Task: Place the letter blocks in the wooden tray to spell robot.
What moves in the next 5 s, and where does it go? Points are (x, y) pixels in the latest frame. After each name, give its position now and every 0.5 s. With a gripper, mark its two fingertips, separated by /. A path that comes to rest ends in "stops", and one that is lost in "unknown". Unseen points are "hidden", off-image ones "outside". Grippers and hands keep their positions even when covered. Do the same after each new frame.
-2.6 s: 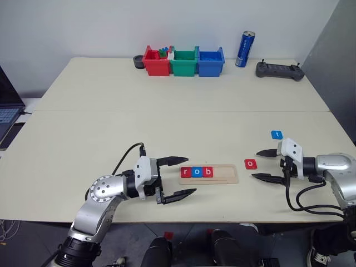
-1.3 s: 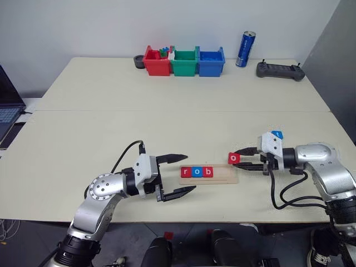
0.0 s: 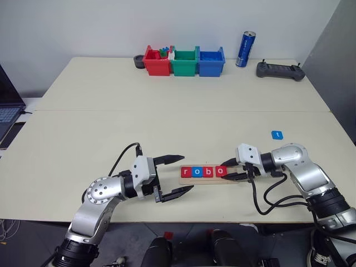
right gripper: (220, 165)/(220, 177) (219, 162)/(219, 179) (217, 159)/(218, 180) (217, 157)/(217, 167) (215, 158)/(216, 160) (214, 161)/(215, 163) (215, 160)/(215, 162) (251, 148)/(244, 148) (287, 135)/(273, 134) (283, 134)/(270, 133) (282, 139)/(271, 139)

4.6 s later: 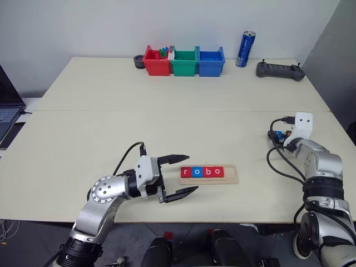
blue letter t block: (277, 135) (276, 141) (260, 167) (261, 168) (260, 168) (258, 166) (255, 165) (236, 168) (232, 172) stops
right gripper: (283, 134)/(269, 133) (281, 141)/(271, 140) (265, 167)/(251, 166) (270, 161)/(249, 157) (264, 160)/(257, 180) (260, 160)/(255, 175) (257, 160)/(254, 171) (237, 162)/(235, 174) (232, 166)/(231, 178) stops

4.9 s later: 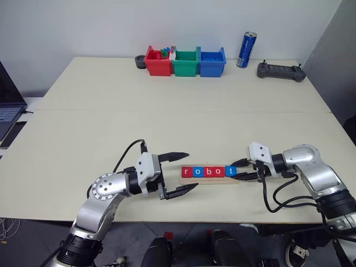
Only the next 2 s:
right gripper: (230, 165)/(230, 177) (229, 161)/(229, 181) (227, 155)/(227, 161) (227, 160)/(228, 162) (227, 166)/(227, 168)

